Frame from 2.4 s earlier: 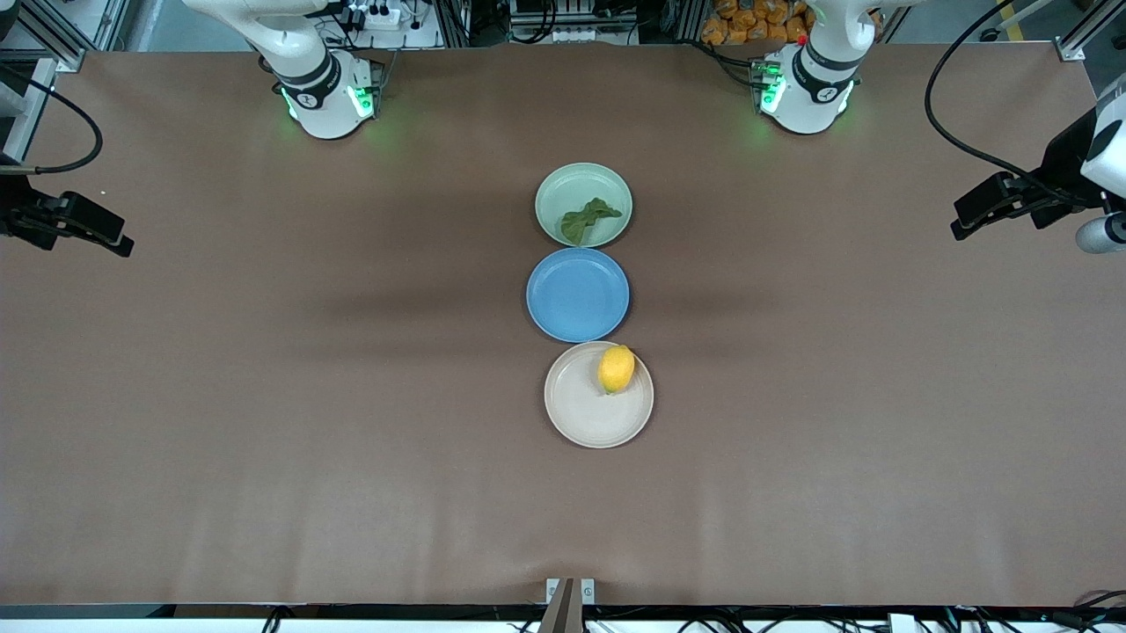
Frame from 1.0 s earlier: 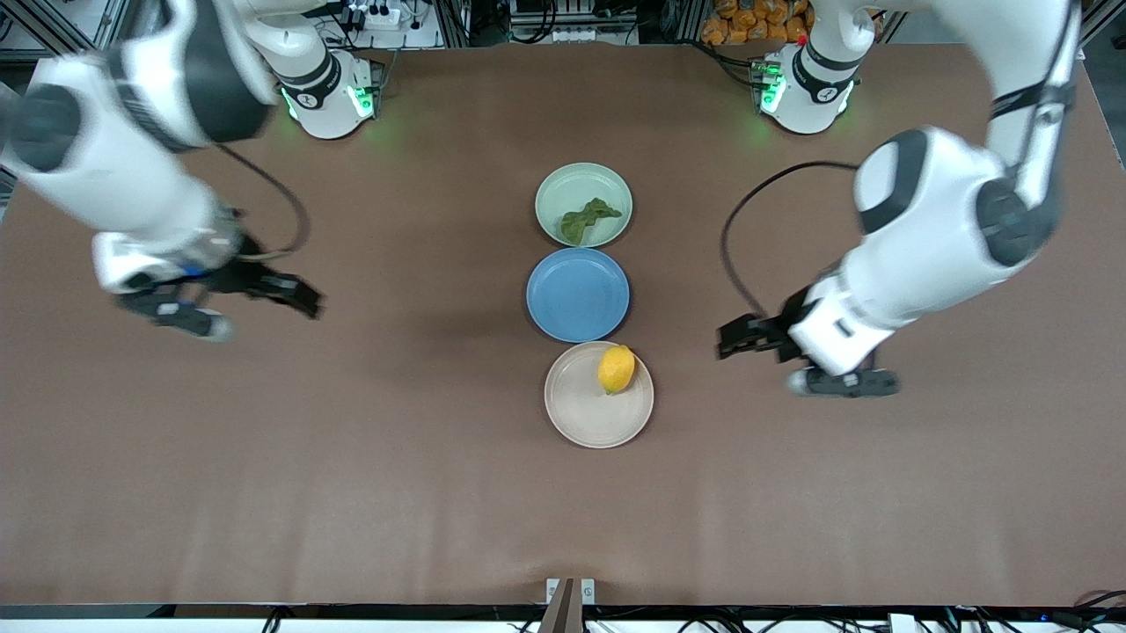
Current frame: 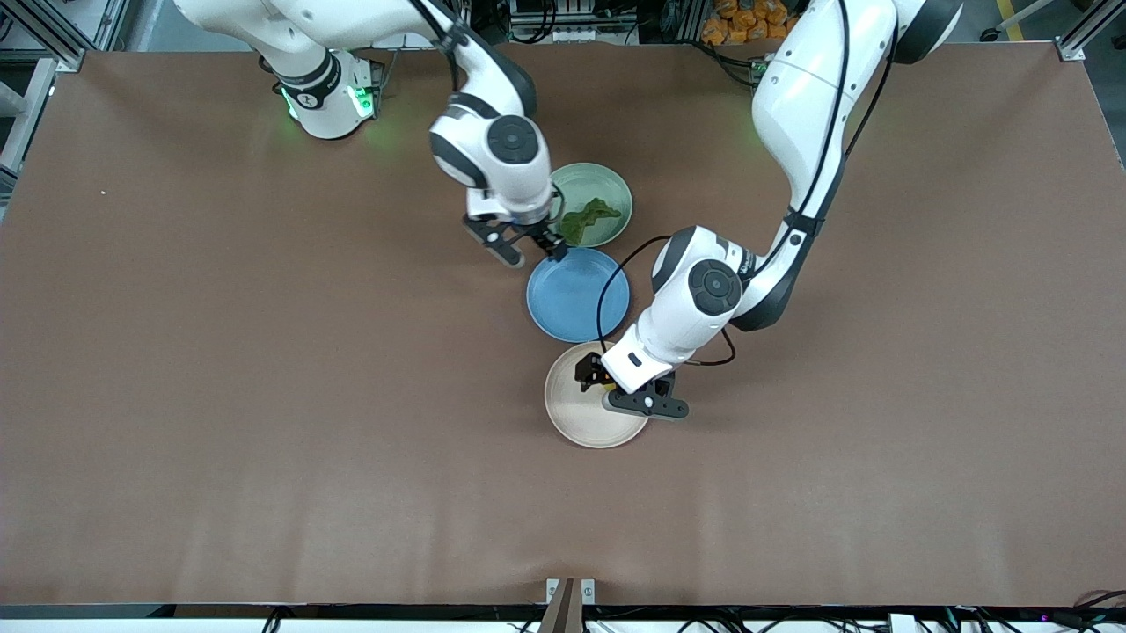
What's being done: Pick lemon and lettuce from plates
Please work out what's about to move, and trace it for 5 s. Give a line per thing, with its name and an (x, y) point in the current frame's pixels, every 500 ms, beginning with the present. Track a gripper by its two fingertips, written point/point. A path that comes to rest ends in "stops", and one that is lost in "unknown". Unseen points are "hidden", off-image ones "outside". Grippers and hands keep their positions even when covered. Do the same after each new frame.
yellow lemon: (616, 368) hidden hidden hidden hidden (662, 366) (820, 382) (870, 383) (866, 386) (848, 390) (830, 393)
green lettuce leaf: (588, 220) (588, 220) (588, 220) (585, 219) (560, 227) (494, 257) (381, 310) (285, 327) (264, 341) (265, 354) (266, 367)
robot's left gripper: (584, 388)/(631, 396) (581, 390)/(627, 400) (578, 381)/(622, 392) (581, 378)/(624, 388) (594, 372)/(621, 376) (612, 377)/(640, 381) (786, 397)/(816, 403) (858, 396)/(887, 402) (807, 406)/(834, 407) (805, 408)/(831, 409) (801, 413)/(847, 413)
robot's right gripper: (516, 229)/(549, 257) (559, 213)/(588, 242) (572, 204)/(599, 229) (587, 214)/(592, 218) (566, 228)/(566, 228) (503, 245)/(504, 245) (387, 294)/(389, 294) (280, 317)/(281, 317) (257, 334)/(259, 334) (252, 343)/(269, 348) (206, 336)/(256, 348)

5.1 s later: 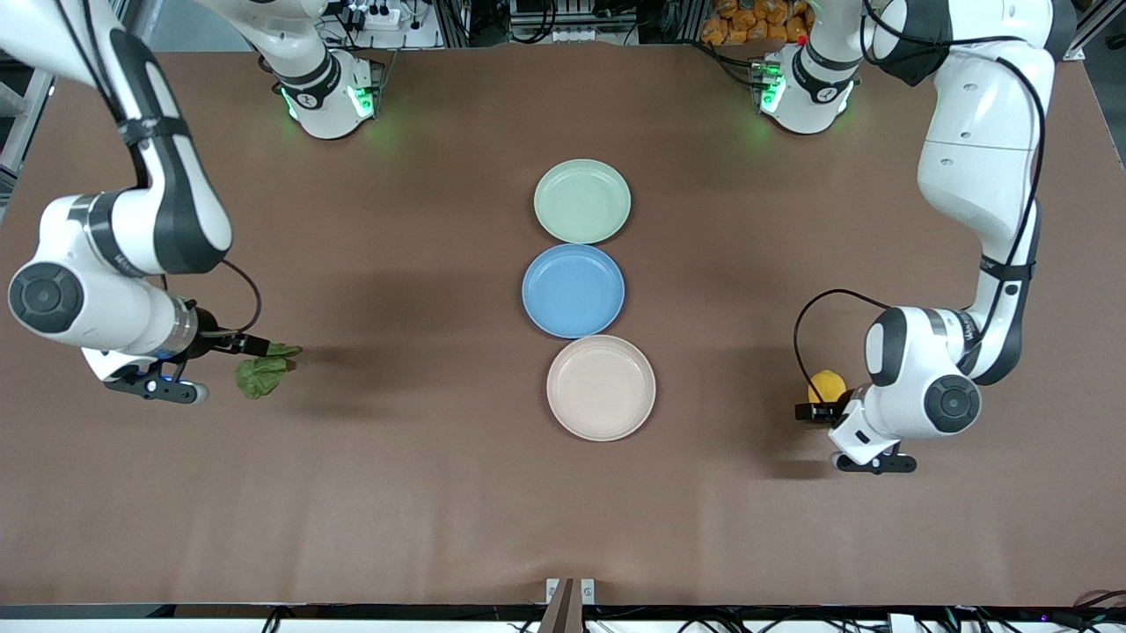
robot's left gripper: (803, 415)/(849, 415) (838, 412)/(890, 412) (898, 367)/(962, 367) (955, 304)/(1028, 301) (963, 256)/(1038, 254) (959, 244)/(1034, 242) (960, 232)/(1035, 230) (962, 228)/(1037, 227) (966, 211)/(1042, 210) stops
robot's right gripper: (207, 338)/(259, 348) (200, 330)/(261, 334) (91, 270)/(169, 269) (18, 223)/(104, 229) (37, 242)/(113, 248) (46, 250)/(122, 255) (45, 253)/(122, 258) (45, 253)/(122, 258) (45, 253)/(122, 258) (45, 252)/(123, 256) (52, 248)/(129, 251)

